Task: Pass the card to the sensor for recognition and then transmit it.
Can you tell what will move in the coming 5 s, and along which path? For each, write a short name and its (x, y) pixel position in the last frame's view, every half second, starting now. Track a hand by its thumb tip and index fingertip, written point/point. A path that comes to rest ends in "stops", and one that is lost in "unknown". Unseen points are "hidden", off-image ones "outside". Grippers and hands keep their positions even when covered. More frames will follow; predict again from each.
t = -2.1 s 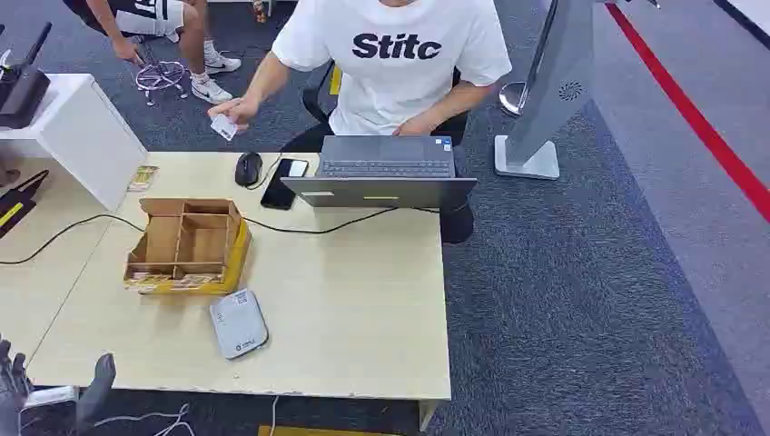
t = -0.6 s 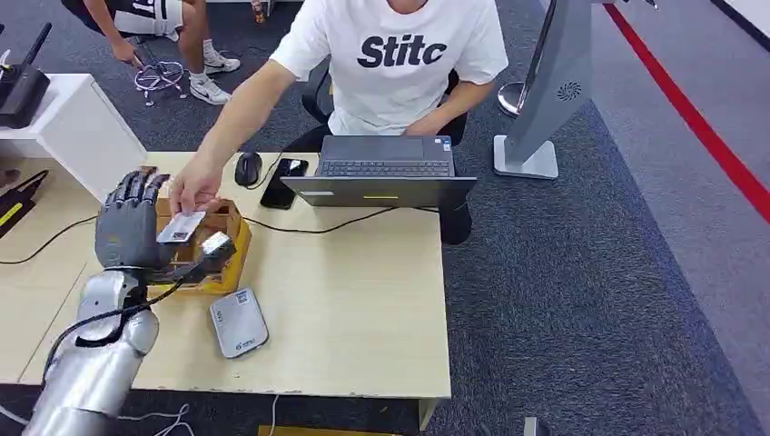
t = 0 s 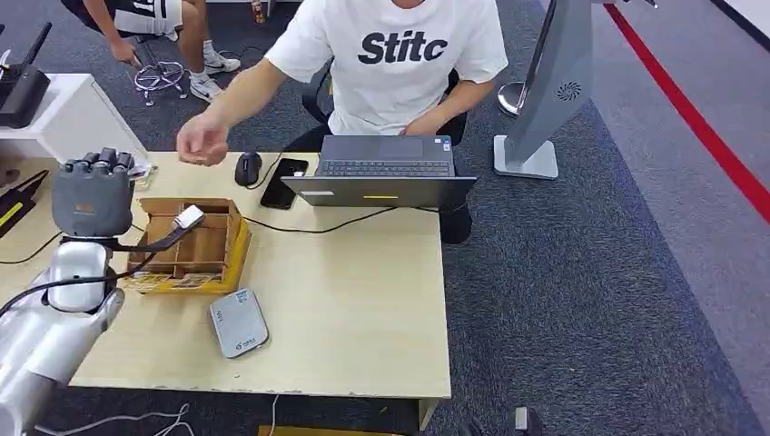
white ID card: (132, 172) (131, 199) (171, 290) (170, 311) (179, 319) (197, 307) (209, 303) (220, 313) (217, 288) (213, 262) (205, 246)
yellow cardboard box with dividers: (189, 246) (189, 246) (189, 246) (189, 246) (189, 246) (189, 246) (189, 246) (184, 243) (179, 248) (173, 253) (170, 255)
left robot hand: (125, 176)/(126, 158) (119, 202)/(118, 185) (159, 293)/(165, 279) (158, 313)/(162, 300) (172, 322)/(173, 310) (190, 310)/(190, 295) (201, 307)/(202, 291) (213, 317)/(214, 302) (208, 291)/(210, 276) (204, 265)/(206, 250) (195, 248)/(197, 234)
human hand on the left: (194, 151)/(182, 158) (337, 116)/(333, 125) (365, 116)/(363, 125) (365, 106)/(367, 114) (278, 223)/(271, 241) (276, 264)/(266, 273) (282, 179)/(279, 193) (206, 193)/(177, 201) (199, 183)/(178, 188) (193, 173)/(179, 174) (189, 181)/(177, 182)
human hand on the right: (405, 130)/(402, 140) (403, 130)/(399, 139) (397, 128)/(393, 136) (399, 125)/(398, 136) (416, 130)/(421, 140) (425, 131)/(426, 141) (420, 133)/(424, 141) stops

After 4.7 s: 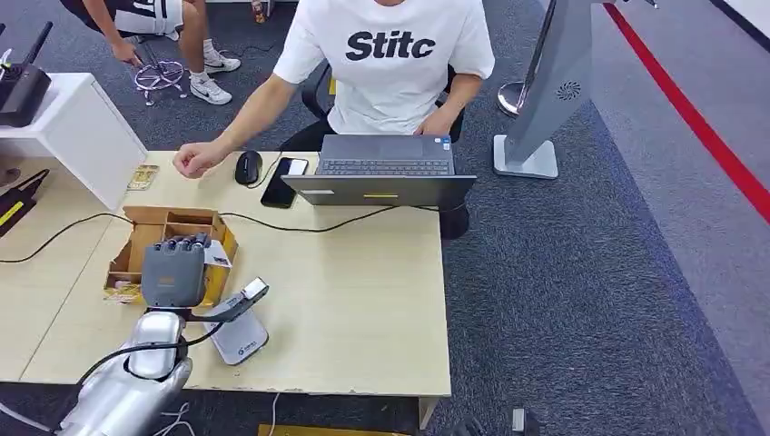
white ID card: (212, 252) (200, 241) (189, 231) (199, 194) (206, 170) stops
left robot hand: (202, 254)/(205, 240) (191, 245)/(192, 230) (179, 235)/(180, 220) (173, 247)/(168, 205) (178, 264)/(168, 204) (207, 290)/(192, 231) (200, 310)/(182, 250) (185, 324)/(167, 265) (180, 318)/(170, 257) (184, 317)/(181, 259) (184, 317)/(182, 259)
human hand on the left: (190, 169)/(179, 169) (188, 190)/(176, 190) (186, 211)/(172, 212) (233, 162)/(223, 166) (283, 128)/(277, 134) (339, 123)/(334, 133) (356, 127)/(352, 136) (362, 131)/(359, 140) stops
human hand on the right: (417, 131)/(421, 141) (417, 131)/(422, 141) (417, 131)/(422, 141) (413, 131)/(419, 140) (397, 129)/(403, 138) (358, 121)/(359, 133) (359, 126)/(359, 136) (368, 131)/(368, 140) (373, 133)/(371, 142) stops

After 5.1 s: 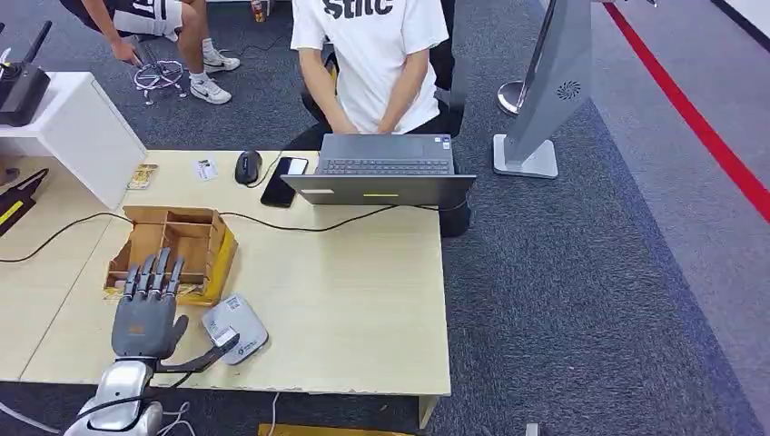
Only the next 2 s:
left robot hand: (184, 317)/(182, 259) (177, 311)/(176, 268) (170, 305)/(170, 277) (164, 299)/(165, 285) (140, 286)/(141, 271)

